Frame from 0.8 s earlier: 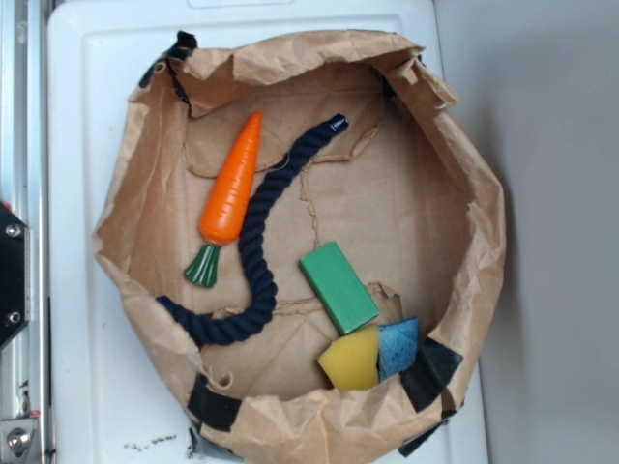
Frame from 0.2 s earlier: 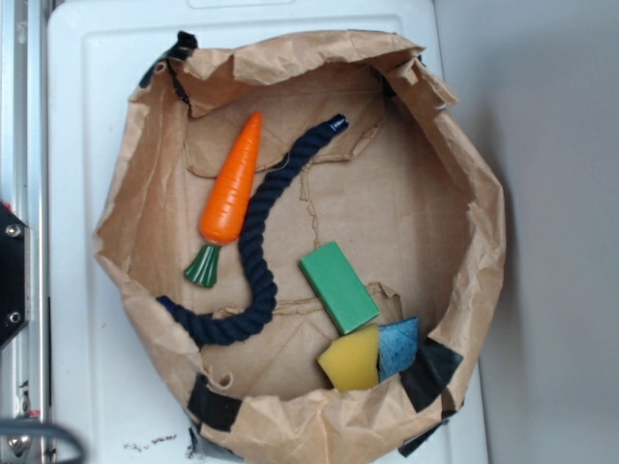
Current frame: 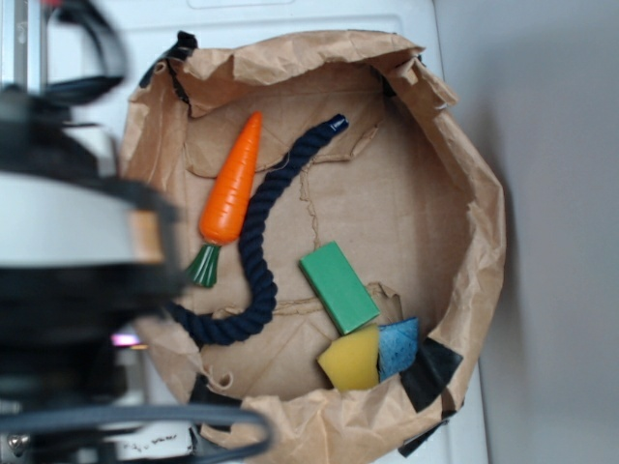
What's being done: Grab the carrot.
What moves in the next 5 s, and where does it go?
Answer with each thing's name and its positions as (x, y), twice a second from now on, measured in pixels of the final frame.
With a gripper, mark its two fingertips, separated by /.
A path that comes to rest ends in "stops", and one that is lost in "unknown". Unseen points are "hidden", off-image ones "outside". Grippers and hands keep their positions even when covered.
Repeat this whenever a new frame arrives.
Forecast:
orange toy carrot: (227, 199) (227, 199) (227, 199) (227, 199) (227, 199) (227, 199) (227, 199) (227, 199) (232, 199) (239, 207) (243, 208)
robot's right gripper: (96, 239)/(99, 399) (330, 231)/(344, 365) (329, 221)/(344, 354) (304, 210)/(307, 323) (284, 178)/(288, 275) (262, 171)/(278, 261) (210, 162)/(235, 250) (184, 169)/(215, 252) (190, 199)/(223, 275) (202, 227)/(228, 279) (207, 233)/(231, 286)

